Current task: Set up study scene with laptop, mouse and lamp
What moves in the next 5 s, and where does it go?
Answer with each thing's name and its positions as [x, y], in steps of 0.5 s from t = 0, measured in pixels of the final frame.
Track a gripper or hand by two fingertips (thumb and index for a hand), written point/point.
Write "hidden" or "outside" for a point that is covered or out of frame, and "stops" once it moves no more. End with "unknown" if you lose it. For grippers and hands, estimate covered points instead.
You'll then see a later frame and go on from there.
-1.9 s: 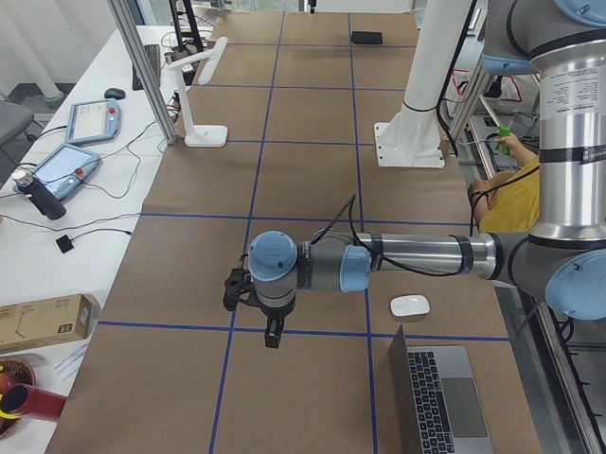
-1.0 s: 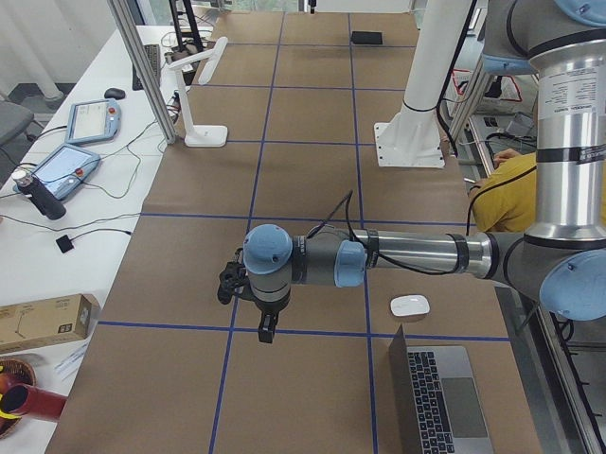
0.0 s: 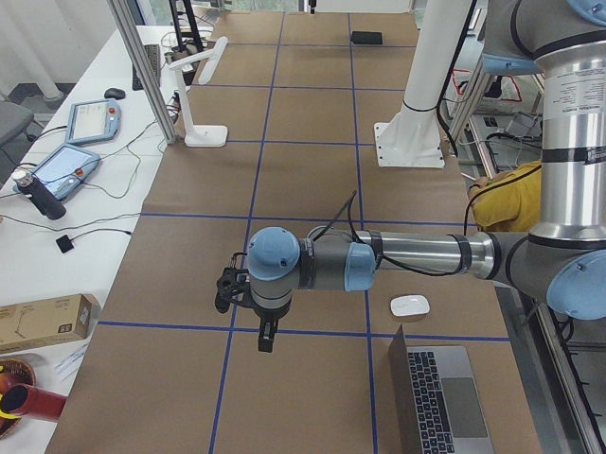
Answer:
grey open laptop: [434, 402] [434, 402] [434, 402] [434, 402] [434, 402] [434, 402] [434, 402] [433, 402] [430, 402] [394, 391] [352, 379]
robot's left gripper: [268, 344]/[275, 307] [274, 357]/[277, 317] [297, 374]/[289, 334] [353, 391]/[327, 356] [412, 406]/[372, 383] [436, 400]/[395, 392] [437, 400]/[399, 397] [432, 401]/[404, 399] [410, 398]/[408, 398] [388, 383]/[387, 382] [341, 357]/[340, 357]

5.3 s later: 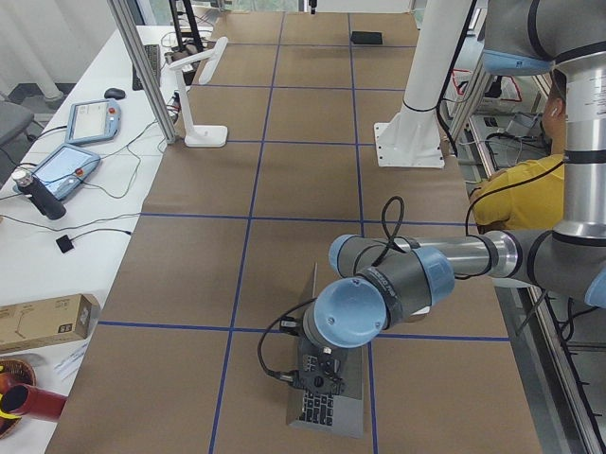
grey open laptop: [325, 371] [284, 312] [247, 253] [247, 194] [254, 178] [262, 161] [266, 150] [264, 151] stops
robot's left gripper: [305, 333]/[303, 332] [252, 273]/[250, 273] [226, 203]/[224, 203] [224, 147]/[223, 147] [240, 123]/[239, 122] [248, 106]/[246, 106] [244, 111]/[243, 110] [243, 119]/[242, 119] [246, 122]/[238, 121] [257, 118]/[234, 112] [279, 137]/[257, 124]

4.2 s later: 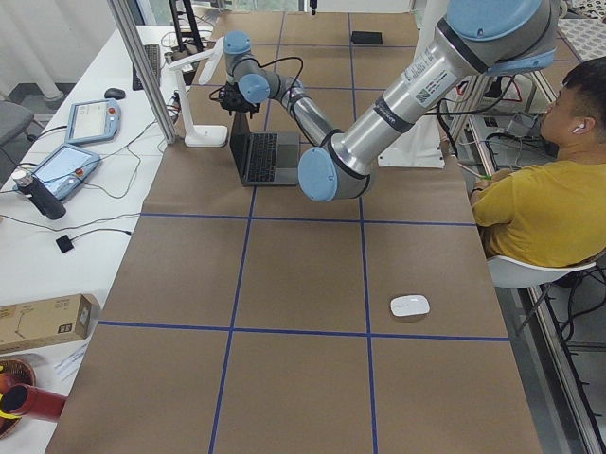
person's hand: [501, 172]/[490, 177] outside outside outside [502, 172]/[492, 176] [502, 172]/[492, 176] [502, 172]/[492, 176] [496, 179]/[486, 182] [496, 185]/[485, 189] [501, 190]/[489, 194] [505, 195]/[492, 200]
robot's left gripper: [250, 120]/[235, 118] [265, 122]/[242, 114] [293, 156]/[274, 140] [315, 208]/[302, 184] [319, 270]/[314, 239] [324, 304]/[319, 271] [331, 327]/[327, 291] [339, 333]/[334, 297] stops
robot's right gripper: [315, 18]/[313, 11] [315, 18]/[313, 10] [315, 18]/[313, 10] [314, 18]/[312, 10] [315, 18]/[313, 11] [322, 17]/[321, 11] [327, 13]/[327, 8] [340, 14]/[339, 9] [344, 6]/[351, 1] [342, 1]/outside [338, 9]/[353, 3]

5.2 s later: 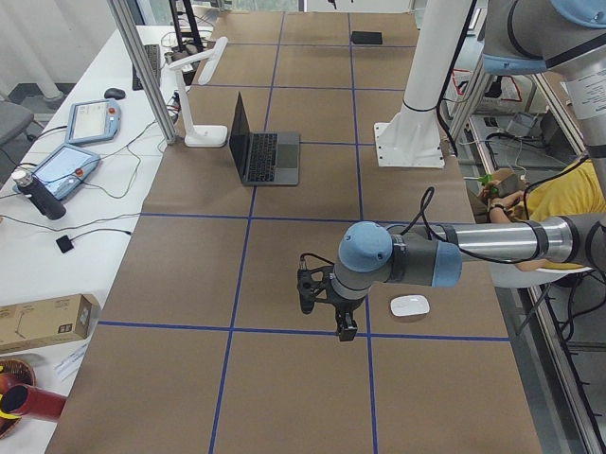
person's hand: [507, 197]/[493, 201] [513, 181]/[496, 178] [518, 166]/[498, 157] [517, 164]/[498, 156] [515, 161]/[497, 155] [511, 159]/[495, 156] [508, 157]/[493, 157] stops
robot's right gripper: [338, 13]/[353, 7] [348, 22]/[362, 14] [347, 32]/[361, 22] [346, 37]/[359, 26] [353, 36]/[365, 24] [357, 35]/[368, 23] [356, 36]/[368, 24] [359, 35]/[370, 24] [359, 36]/[369, 26] [361, 35]/[363, 33] [356, 33]/[356, 32]

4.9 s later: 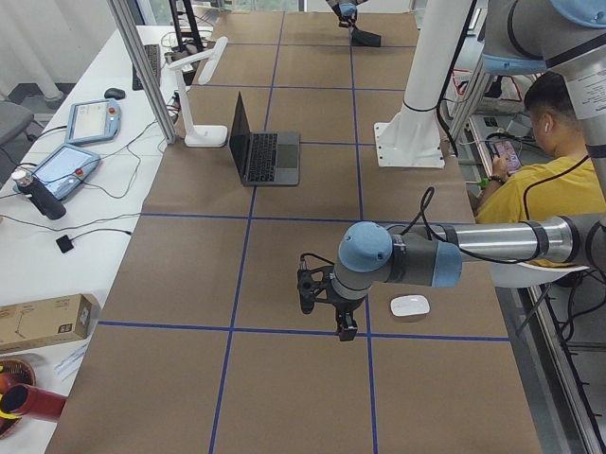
black mouse pad: [365, 39] [342, 43] [319, 48] [306, 58] [300, 72] [295, 86] [291, 94] [288, 100] [285, 106] stops
robot's left gripper: [339, 334]/[334, 298] [339, 335]/[334, 299] [339, 337]/[333, 301] [339, 338]/[333, 302] [339, 340]/[333, 304] [339, 339]/[333, 303] [339, 338]/[333, 302] [338, 337]/[332, 301] [339, 337]/[332, 301] [338, 338]/[332, 302] [326, 328]/[322, 292]
robot's right gripper: [358, 33]/[358, 33] [344, 31]/[344, 31] [318, 35]/[319, 35] [302, 45]/[302, 45] [298, 64]/[299, 64] [288, 76]/[289, 76] [277, 83]/[277, 83] [273, 98]/[273, 98] [272, 111]/[272, 111] [267, 110]/[278, 110] [264, 96]/[282, 93]

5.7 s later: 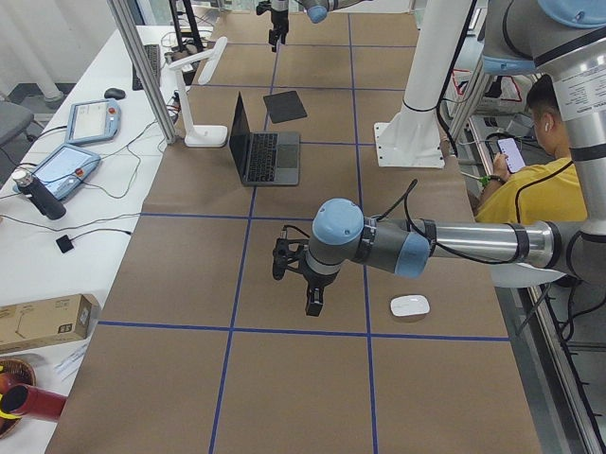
robot's left gripper: [309, 310]/[312, 277] [316, 304]/[321, 272] [330, 301]/[335, 269] [360, 320]/[361, 287] [369, 323]/[368, 293] [386, 316]/[384, 288] [406, 311]/[401, 285] [413, 318]/[408, 291] [415, 321]/[411, 296] [417, 321]/[413, 300] [416, 314]/[414, 297]
robot's right gripper: [276, 56]/[284, 49] [292, 29]/[294, 20] [309, 17]/[307, 7] [313, 16]/[312, 6] stops

